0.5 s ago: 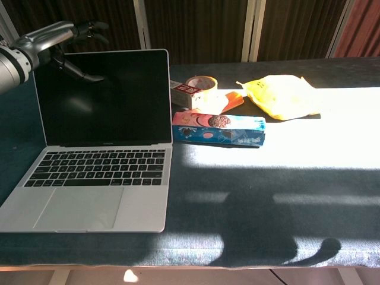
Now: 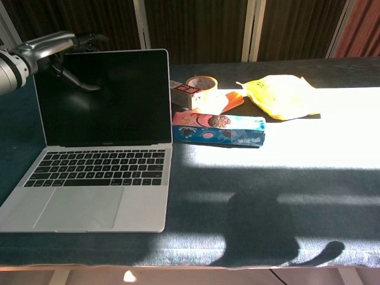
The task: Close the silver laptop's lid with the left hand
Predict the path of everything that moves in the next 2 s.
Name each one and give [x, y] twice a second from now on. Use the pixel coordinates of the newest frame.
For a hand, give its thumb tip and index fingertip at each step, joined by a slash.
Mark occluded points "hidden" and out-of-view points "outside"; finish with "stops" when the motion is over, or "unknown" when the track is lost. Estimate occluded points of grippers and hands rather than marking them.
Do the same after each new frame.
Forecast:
silver laptop: [95, 143] [94, 144] [92, 162] [87, 189] [89, 195]
left robot hand: [100, 88]/[108, 39] [91, 89]/[107, 53] [71, 128]/[95, 82] [43, 192]/[77, 142] [22, 267]/[71, 202]

